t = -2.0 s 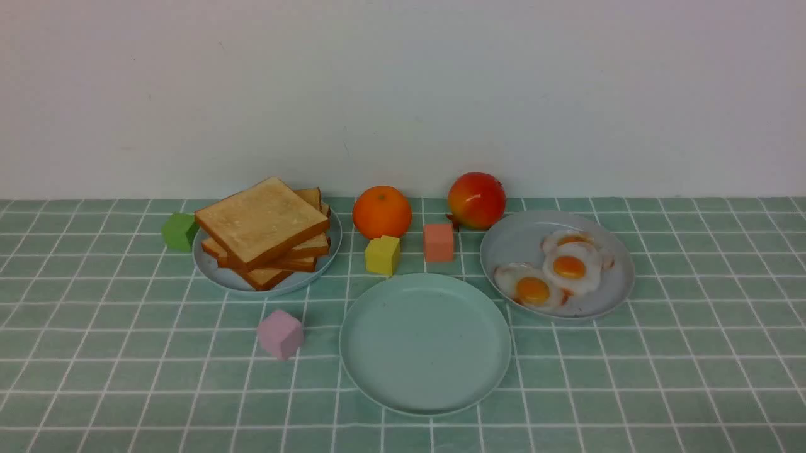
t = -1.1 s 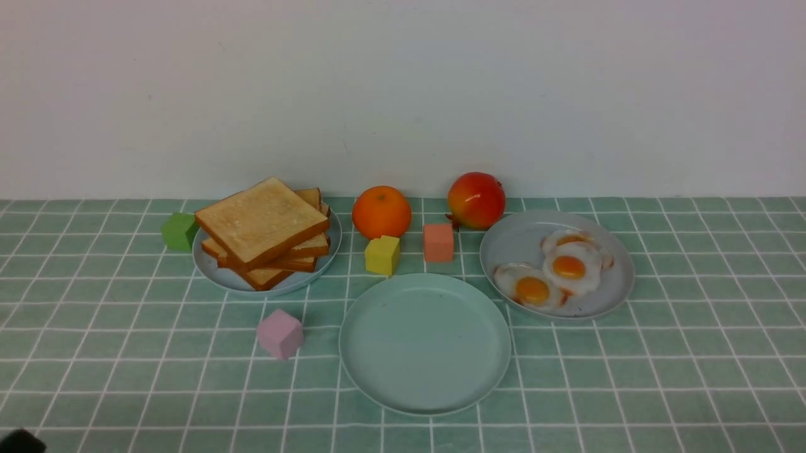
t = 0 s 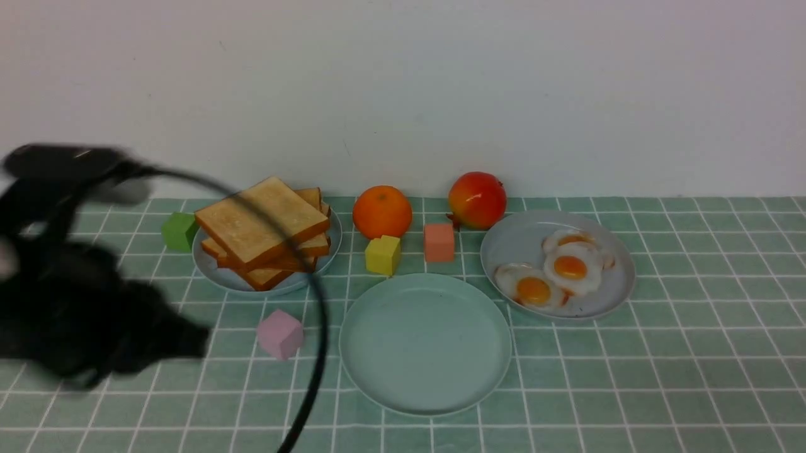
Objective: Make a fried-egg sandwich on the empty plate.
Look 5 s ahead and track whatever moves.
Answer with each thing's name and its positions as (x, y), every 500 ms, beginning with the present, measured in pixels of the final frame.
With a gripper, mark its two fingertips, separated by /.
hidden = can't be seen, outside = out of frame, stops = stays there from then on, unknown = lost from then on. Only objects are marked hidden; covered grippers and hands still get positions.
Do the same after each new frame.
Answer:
toast slice: (262, 223) (262, 223) (262, 223) (260, 224) (256, 223) (340, 274) (424, 326) (427, 344) stops
robot's left gripper: (187, 343)/(187, 344) (269, 245)/(269, 245) (259, 217)/(283, 233) (254, 236)/(284, 259) (261, 231)/(267, 235) (396, 282)/(402, 288) (421, 340)/(426, 350) (419, 333)/(436, 359) (416, 287)/(430, 302) (244, 270)/(244, 270) (143, 267)/(143, 267)
robot's right gripper: outside outside outside outside outside outside outside outside outside (641, 283)/(656, 285) (585, 257)/(616, 271)

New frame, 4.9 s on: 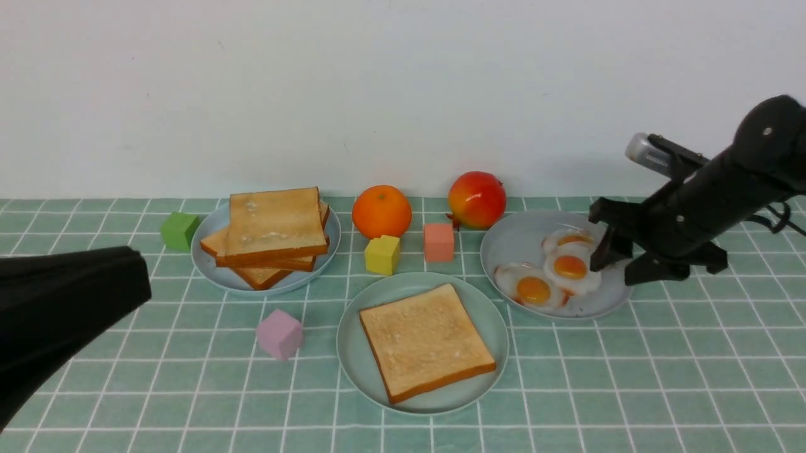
fried egg: (572, 268) (572, 268) (567, 265) (563, 264) (581, 242) (511, 279) (432, 323) (418, 333) stops
robot's left gripper: (141, 272)/(141, 272) (159, 271)/(159, 271) (162, 272)/(162, 272) (163, 274)/(163, 274) (167, 279)/(167, 280) (157, 339)/(157, 340) (155, 337)/(155, 337) (155, 337)/(155, 337) (259, 392)/(259, 392) (269, 240)/(269, 240) (232, 243)/(234, 246)
robot's right gripper: (592, 264)/(623, 276) (578, 258)/(607, 272) (573, 260)/(600, 277) (579, 265)/(590, 271) (598, 237)/(605, 240) (572, 243)/(580, 245) (440, 315)/(448, 317) (434, 321)/(451, 326) (561, 274)/(581, 272) (683, 308)/(685, 306) (771, 327)/(772, 324)

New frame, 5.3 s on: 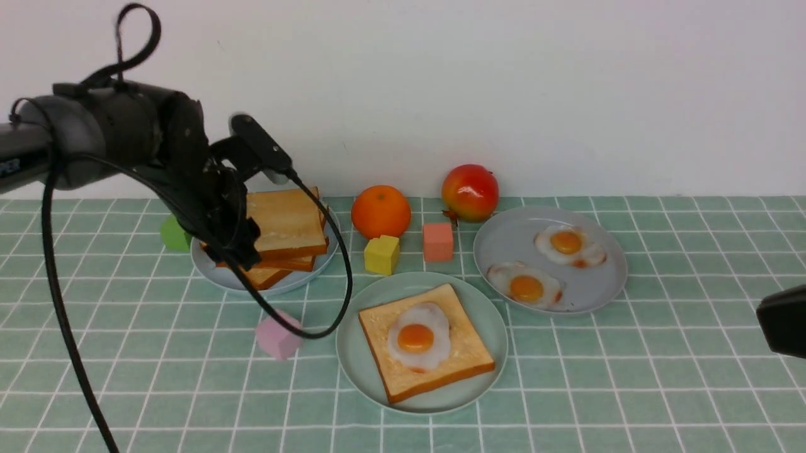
toast slice: (276, 225) (273, 221) (270, 218) (346, 267) (422, 316) (430, 327) stops
robot's left gripper: (225, 229)/(244, 254) (238, 233)/(253, 262) (242, 242)/(246, 250) (284, 205)/(289, 214) (422, 341)/(427, 352) (414, 352)/(419, 362) (409, 354)/(414, 364) (402, 353)/(421, 385) (359, 208)/(359, 208) (123, 450)/(123, 450) outside
robot's right gripper: (769, 325)/(771, 322) (757, 322)/(759, 318) (749, 328)/(751, 325) (790, 325)/(793, 321) outside outside outside outside outside outside outside

